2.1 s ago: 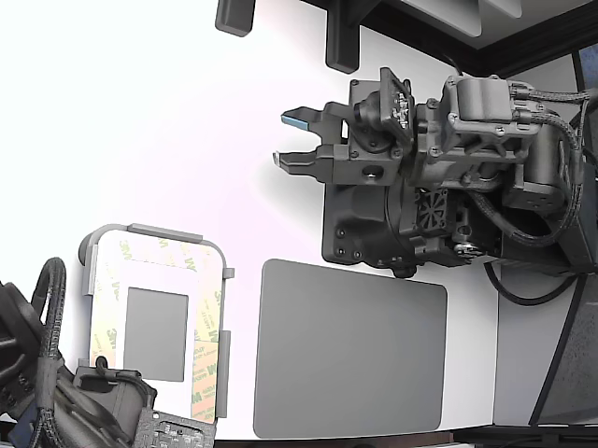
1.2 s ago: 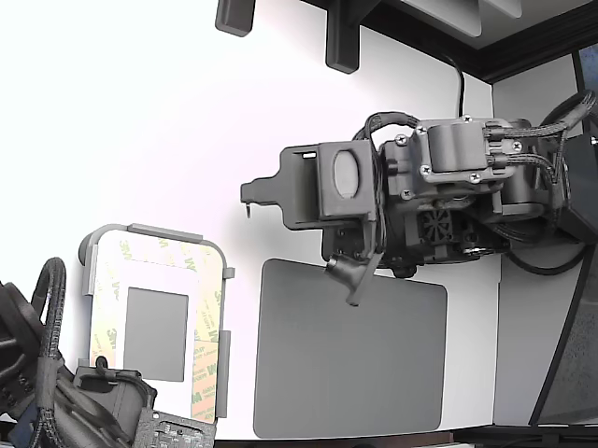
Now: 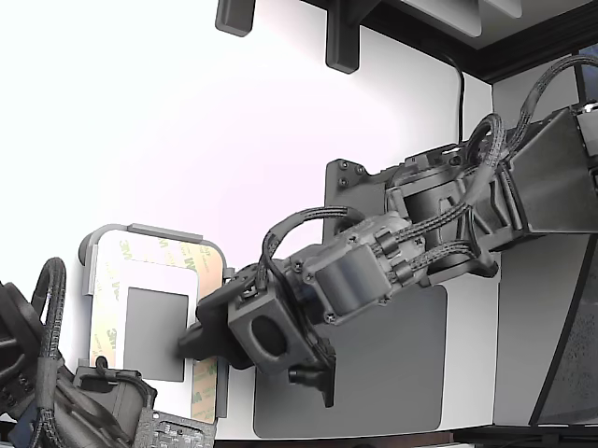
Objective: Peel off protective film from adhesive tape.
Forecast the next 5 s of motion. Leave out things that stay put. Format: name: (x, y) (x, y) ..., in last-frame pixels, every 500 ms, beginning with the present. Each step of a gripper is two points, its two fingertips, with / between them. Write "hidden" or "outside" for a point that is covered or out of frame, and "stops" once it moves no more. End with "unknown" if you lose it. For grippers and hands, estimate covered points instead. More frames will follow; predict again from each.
right gripper: (183, 342)/(178, 349) (176, 376)/(171, 384) (169, 388)/(163, 398) (171, 390)/(165, 400) (172, 392)/(166, 402) (172, 392)/(166, 402) (173, 391)/(167, 401) (174, 391)/(168, 401) (171, 395)/(165, 405) stops

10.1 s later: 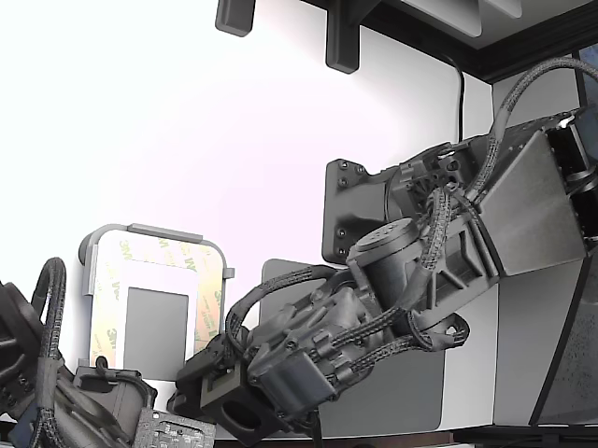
right gripper: (175, 397)/(169, 407) (178, 397)/(172, 408) (182, 399)/(177, 409) (181, 400)/(175, 410) (180, 401)/(174, 412) (181, 401)/(175, 411) (184, 399)/(178, 410) stops

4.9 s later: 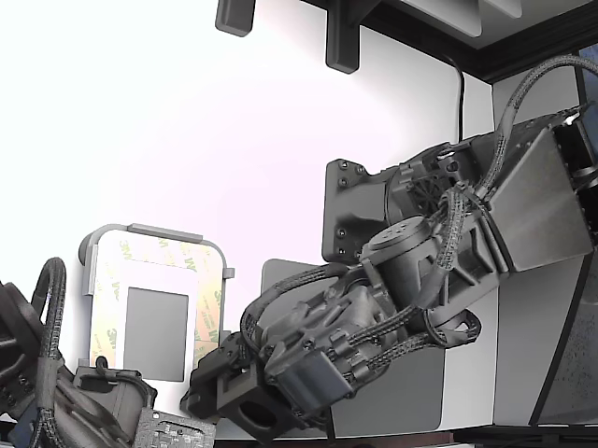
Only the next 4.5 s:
right gripper: (187, 397)/(181, 407) (186, 396)/(180, 406) (185, 395)/(179, 406) (183, 393)/(177, 404) (180, 390)/(175, 401) (197, 371)/(193, 385) (237, 327)/(238, 349) (280, 225)/(275, 223) (314, 66)/(298, 111) (286, 112)/(276, 153)

